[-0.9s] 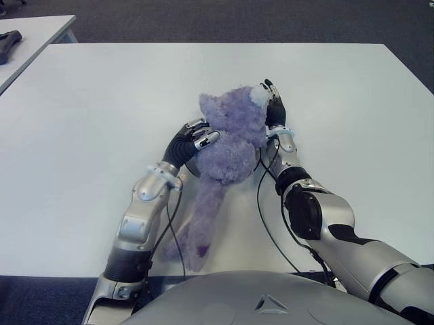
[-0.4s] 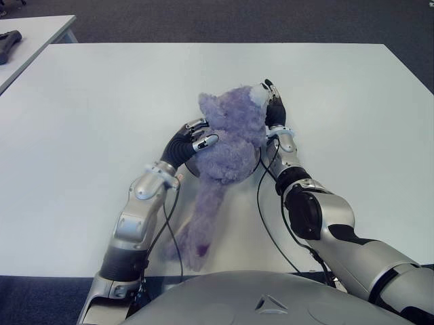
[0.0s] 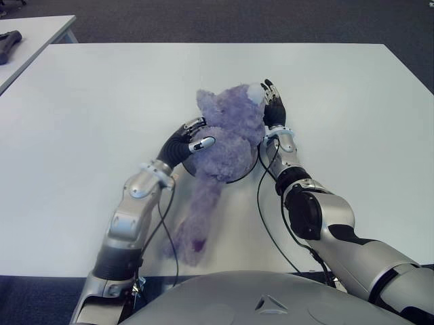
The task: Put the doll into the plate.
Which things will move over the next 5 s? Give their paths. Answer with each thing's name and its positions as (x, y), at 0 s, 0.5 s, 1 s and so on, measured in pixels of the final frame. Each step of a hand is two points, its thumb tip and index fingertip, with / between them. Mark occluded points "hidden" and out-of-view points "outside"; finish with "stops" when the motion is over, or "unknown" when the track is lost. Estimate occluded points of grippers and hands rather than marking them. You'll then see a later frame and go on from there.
purple plush doll: (220, 147) (212, 146) stops
round dark-rimmed plate: (220, 154) (202, 150) stops
left robot hand: (214, 140)/(206, 120) (195, 137)/(190, 114) (184, 136)/(178, 113) (181, 133)/(174, 109) (177, 131)/(170, 106) (167, 128)/(158, 103) (156, 126)/(144, 100) (144, 124)/(130, 97) (134, 115)/(119, 92) (131, 102)/(114, 85) (135, 97)/(118, 85)

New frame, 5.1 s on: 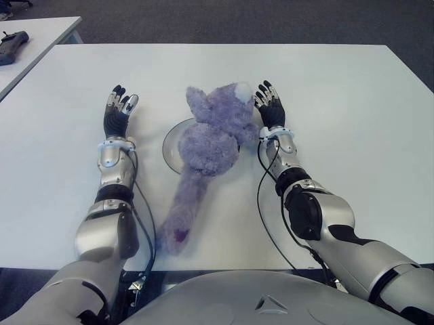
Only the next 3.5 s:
left robot hand: (136, 96)/(119, 86) (143, 92)/(127, 84) (150, 92)/(134, 83) (156, 93)/(140, 83) (163, 95)/(147, 83) (159, 94)/(142, 83) (158, 93)/(140, 83) (159, 94)/(139, 83)

